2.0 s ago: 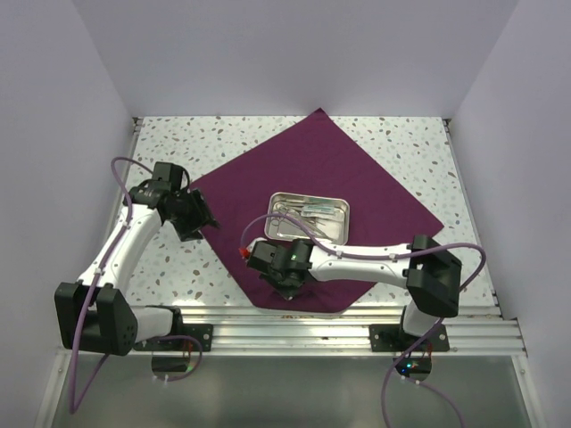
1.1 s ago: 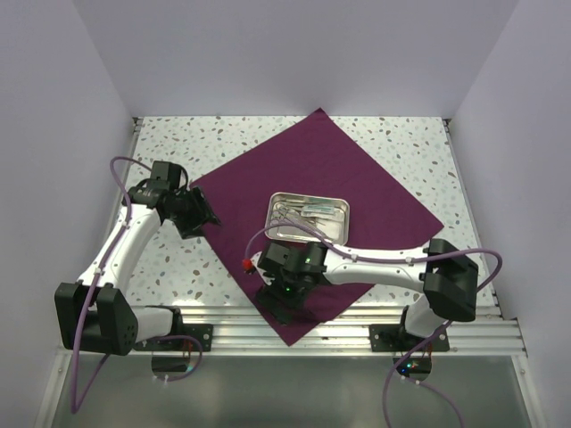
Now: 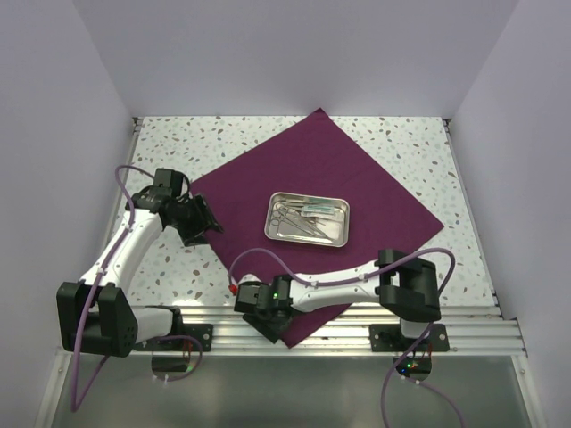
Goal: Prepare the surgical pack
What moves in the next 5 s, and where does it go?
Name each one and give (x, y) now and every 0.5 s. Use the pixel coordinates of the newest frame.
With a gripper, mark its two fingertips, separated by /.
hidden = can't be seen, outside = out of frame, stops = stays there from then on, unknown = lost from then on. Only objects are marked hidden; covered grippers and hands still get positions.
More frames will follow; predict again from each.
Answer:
purple cloth drape: (312, 221) (312, 221) (312, 220) (312, 219) (312, 213) (312, 200) (312, 197) stops
robot's left gripper: (208, 241)/(222, 231) (209, 241)/(223, 231) (209, 241)/(224, 232) (209, 241)/(223, 232) (208, 237)/(222, 228) (202, 218)/(216, 208) (200, 219)/(214, 210) (197, 219)/(211, 210) (195, 220)/(209, 211) (196, 222)/(210, 213) (200, 227)/(213, 218)
robot's right gripper: (274, 334)/(287, 316) (265, 327)/(279, 312) (276, 328)/(288, 315) (286, 322)/(288, 319) (292, 288)/(292, 288) (287, 223)/(288, 223) (295, 205)/(295, 204) (304, 187)/(304, 187) (303, 186)/(303, 186) (304, 185)/(306, 184) (304, 172)/(319, 166)

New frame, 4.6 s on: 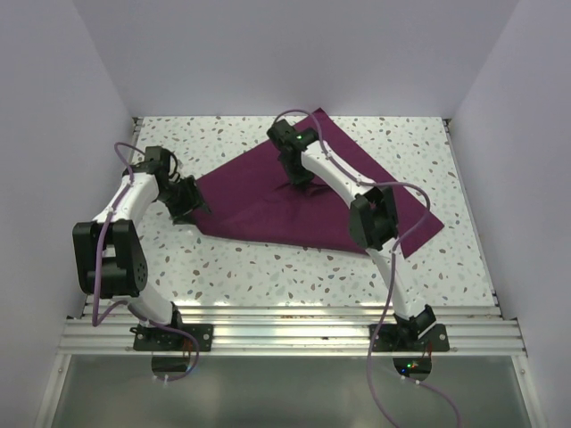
robot's left gripper: (197, 222)/(210, 213) (202, 224)/(215, 215) (205, 219)/(216, 211) (205, 219)/(215, 212) (205, 219)/(215, 212) (205, 219)/(215, 212) (211, 219)/(222, 212) (212, 217)/(222, 210) (211, 215)/(222, 208) (189, 198)/(205, 187) (179, 208)/(195, 197)
robot's right gripper: (302, 185)/(308, 182) (318, 163)/(336, 159) (362, 188)/(362, 188) (357, 203)/(357, 203) (347, 204)/(347, 204) (351, 205)/(351, 205) (349, 205)/(349, 205) (325, 168)/(325, 168) (305, 189)/(305, 189) (309, 194)/(309, 194) (310, 194)/(310, 194)

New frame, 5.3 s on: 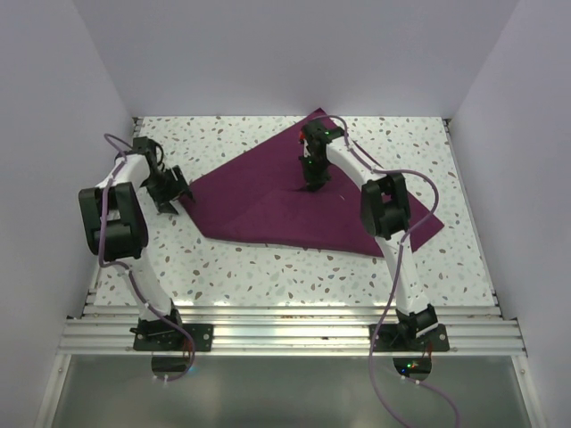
purple cloth drape: (313, 194) (313, 194) (318, 193) (323, 192) (328, 191) (334, 191) stops
robot's left gripper: (179, 212)/(195, 201) (184, 210)/(196, 201) (194, 202)/(194, 202) (211, 181)/(211, 181) (261, 170)/(261, 170) (296, 179)/(296, 179) (304, 185)/(304, 185) (316, 192)/(317, 192) (301, 190)/(316, 186) (285, 213)/(286, 213) (284, 228)/(284, 228)
robot's right gripper: (310, 194)/(310, 194) (310, 194)/(310, 194) (310, 194)/(310, 194) (310, 194)/(310, 194) (309, 194)/(309, 194) (309, 195)/(309, 195) (308, 194)/(308, 194) (321, 187)/(321, 187) (343, 176)/(343, 176) (303, 194)/(303, 194) (326, 203)/(326, 203)

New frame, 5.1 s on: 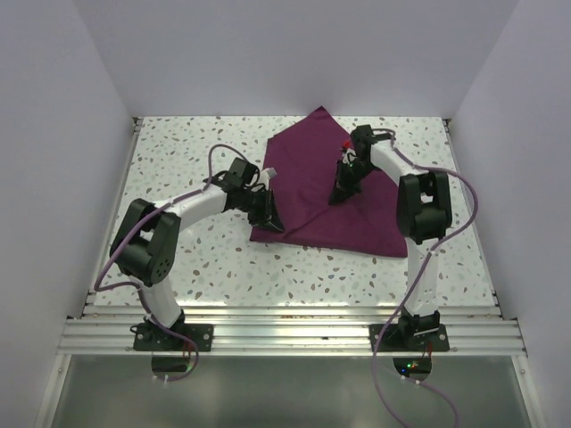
purple cloth drape: (335, 191) (335, 191) (335, 191) (335, 191) (334, 191) (331, 190) (328, 189) (324, 187) (321, 186) (313, 184) (305, 182)
robot's left gripper: (283, 229)/(283, 229) (276, 223)/(281, 223) (273, 223)/(280, 223) (273, 223)/(279, 223) (273, 222)/(278, 222) (278, 212)/(283, 211) (321, 221)/(325, 221) (358, 236)/(358, 236) (353, 245)/(354, 245) (315, 190)/(322, 190) (235, 216)/(242, 214)
robot's right gripper: (331, 203)/(331, 203) (388, 190)/(403, 196) (422, 219)/(443, 234) (423, 221)/(439, 234) (429, 224)/(431, 226) (427, 213)/(427, 214) (410, 192)/(410, 193) (400, 187)/(400, 187) (387, 180)/(387, 180) (374, 169)/(375, 169) (314, 166)/(314, 166)

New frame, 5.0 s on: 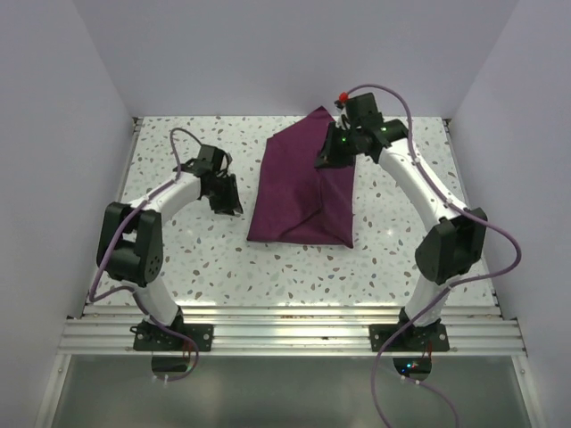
robot's left gripper: (235, 213)/(242, 211) (241, 221)/(248, 220) (243, 222)/(251, 220) (254, 183)/(257, 182) (276, 186)/(277, 186) (273, 189)/(275, 188) (271, 173)/(275, 171) (278, 149)/(279, 149) (273, 165)/(273, 164) (268, 178)/(268, 178) (265, 189)/(265, 189)
robot's right gripper: (317, 165)/(318, 165) (288, 182)/(288, 182) (268, 182)/(280, 184) (313, 197)/(314, 197) (321, 238)/(321, 238) (330, 242)/(330, 242) (327, 199)/(327, 199) (331, 171)/(331, 171) (327, 181)/(327, 181) (326, 188)/(326, 188) (328, 197)/(328, 197)

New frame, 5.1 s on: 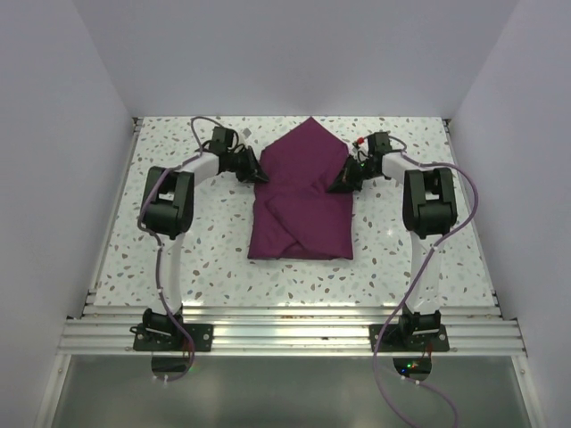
purple cloth drape: (302, 193) (302, 193) (302, 193) (302, 193) (302, 193) (302, 193) (302, 193) (302, 190) (303, 189) (303, 204) (302, 225)
robot's left gripper: (269, 180)/(269, 180) (273, 170)/(274, 169) (268, 153)/(270, 151) (254, 148)/(261, 142) (245, 152)/(254, 146) (260, 155)/(270, 150) (268, 153)/(269, 152) (265, 149)/(265, 149) (260, 149)/(260, 149) (254, 167)/(254, 167) (249, 212)/(249, 212)
robot's right gripper: (329, 190)/(329, 190) (335, 176)/(335, 176) (335, 158)/(335, 159) (341, 144)/(345, 150) (349, 150)/(358, 158) (343, 151)/(349, 156) (343, 153)/(344, 154) (339, 151)/(339, 151) (344, 146)/(345, 146) (353, 171)/(354, 171) (351, 211)/(351, 211)

